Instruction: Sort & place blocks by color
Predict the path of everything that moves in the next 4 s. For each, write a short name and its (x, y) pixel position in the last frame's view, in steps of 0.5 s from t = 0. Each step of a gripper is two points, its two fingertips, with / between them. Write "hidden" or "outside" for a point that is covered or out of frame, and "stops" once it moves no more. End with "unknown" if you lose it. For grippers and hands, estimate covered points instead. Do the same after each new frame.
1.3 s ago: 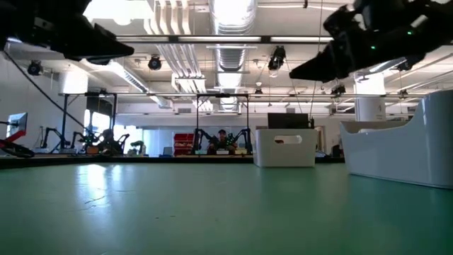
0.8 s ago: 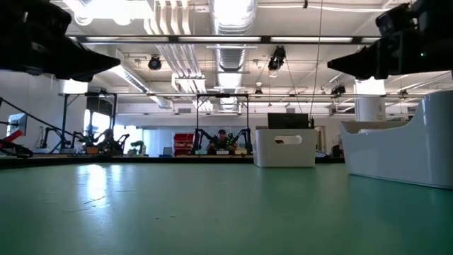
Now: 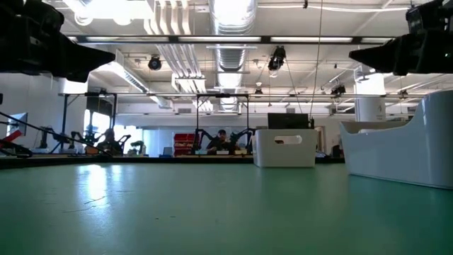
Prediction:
robot's right gripper: (354, 59)/(353, 59) (349, 81)/(350, 81) stops

